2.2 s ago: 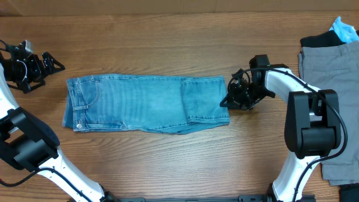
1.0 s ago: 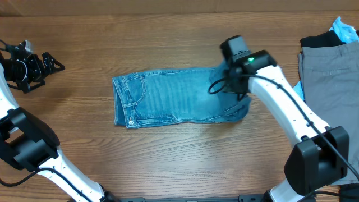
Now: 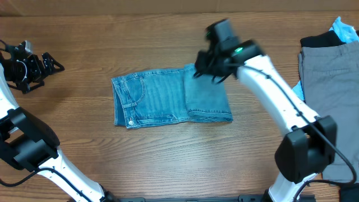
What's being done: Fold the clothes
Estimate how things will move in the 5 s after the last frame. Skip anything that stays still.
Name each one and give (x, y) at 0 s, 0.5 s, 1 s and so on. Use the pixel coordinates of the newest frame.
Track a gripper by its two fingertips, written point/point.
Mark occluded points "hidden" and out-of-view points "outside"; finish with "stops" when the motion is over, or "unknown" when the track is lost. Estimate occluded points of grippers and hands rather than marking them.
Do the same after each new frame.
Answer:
robot's left gripper: (45, 83)/(64, 68) (46, 82)/(65, 68) (46, 82)/(65, 68) (46, 82)/(65, 68) (46, 82)/(65, 68) (46, 83)/(65, 68) (46, 82)/(65, 68) (45, 82)/(65, 68) (47, 88)/(66, 73) (96, 96)/(113, 84) (111, 99)/(132, 91)
robot's right gripper: (198, 65)/(208, 66) (205, 71)/(207, 71) (195, 81)/(196, 81) (193, 60)/(197, 61) (181, 83)/(184, 84) (194, 67)/(196, 68) (193, 101)/(194, 102) (196, 107)/(196, 108) (217, 61)/(239, 68) (285, 42)/(306, 60) (298, 44)/(318, 63)

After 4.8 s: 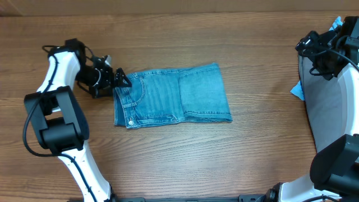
blue denim jeans: (171, 96) (171, 96) (172, 96) (174, 97) (150, 99) (139, 98) (148, 95) (160, 98) (173, 102) (176, 101) (176, 100)
robot's left gripper: (113, 94)/(131, 85) (103, 101)/(124, 92) (117, 102)/(134, 93) (130, 102)/(131, 101) (102, 104)/(103, 104) (95, 85)/(96, 85) (126, 73)/(127, 73) (151, 70)/(152, 70) (174, 81)/(175, 81) (184, 92)/(185, 92) (185, 94)/(205, 98)

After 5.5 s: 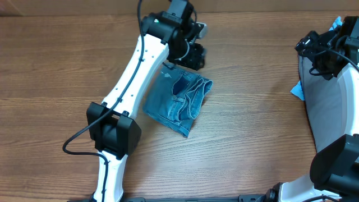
blue denim jeans: (177, 99) (178, 100) (179, 101) (180, 102) (181, 102) (181, 102) (181, 102) (182, 101) (186, 100) (146, 71) (64, 60)
robot's left gripper: (187, 61)/(200, 64) (200, 90)/(200, 90) (199, 90)/(199, 90) (186, 98)/(189, 99) (187, 121)/(190, 121) (183, 94)/(189, 95) (138, 70)/(159, 70) (152, 95)/(168, 93) (171, 93)/(173, 93) (127, 69)/(130, 67) (52, 79)/(52, 76)

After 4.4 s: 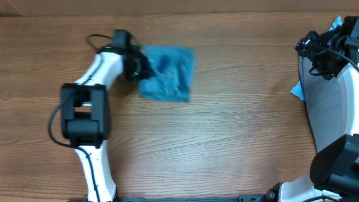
blue denim jeans: (167, 74) (64, 61) (63, 56) (71, 44) (73, 42) (53, 45) (54, 40) (56, 35) stops
robot's left gripper: (146, 73)/(149, 72) (54, 77)/(55, 75) (57, 74)/(57, 69) (70, 59)/(71, 53) (65, 62)/(64, 55) (52, 66)/(49, 58) (52, 58)/(51, 45) (64, 52)/(66, 37) (62, 53)/(66, 40) (62, 51)/(67, 38) (64, 49)/(71, 33)

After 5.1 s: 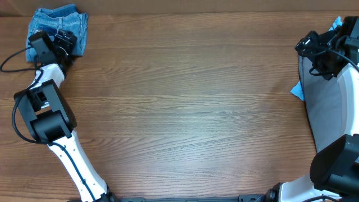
robot's left gripper: (64, 50)/(72, 32) (61, 58)/(73, 39) (45, 49)/(59, 32) (56, 52)/(56, 52) (64, 55)/(64, 55) (46, 20)/(46, 20) (66, 54)/(67, 54) (52, 43)/(64, 35) (28, 19)/(54, 3) (37, 32)/(62, 16) (37, 32)/(62, 16)
robot's right gripper: (298, 44)/(318, 63) (298, 44)/(318, 63) (298, 44)/(318, 64) (298, 44)/(318, 63) (298, 44)/(318, 63) (298, 44)/(318, 63) (298, 44)/(318, 63) (298, 44)/(318, 63) (298, 44)/(318, 63) (284, 42)/(302, 61) (281, 64)/(309, 78)

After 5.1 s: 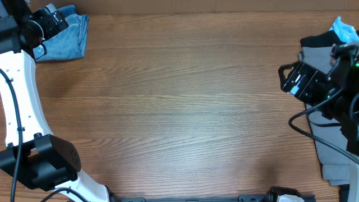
robot's left gripper: (37, 32)/(62, 16) (37, 32)/(62, 16) (37, 33)/(62, 16) (37, 33)/(62, 17) (37, 33)/(62, 17) (37, 33)/(62, 17) (37, 33)/(62, 17) (37, 33)/(62, 17) (40, 34)/(66, 18) (67, 66)/(99, 56) (100, 116)/(129, 115)
robot's right gripper: (279, 70)/(307, 84) (277, 75)/(305, 88) (266, 93)/(294, 97) (244, 113)/(270, 106) (247, 117)/(275, 109) (252, 115)/(280, 113) stops

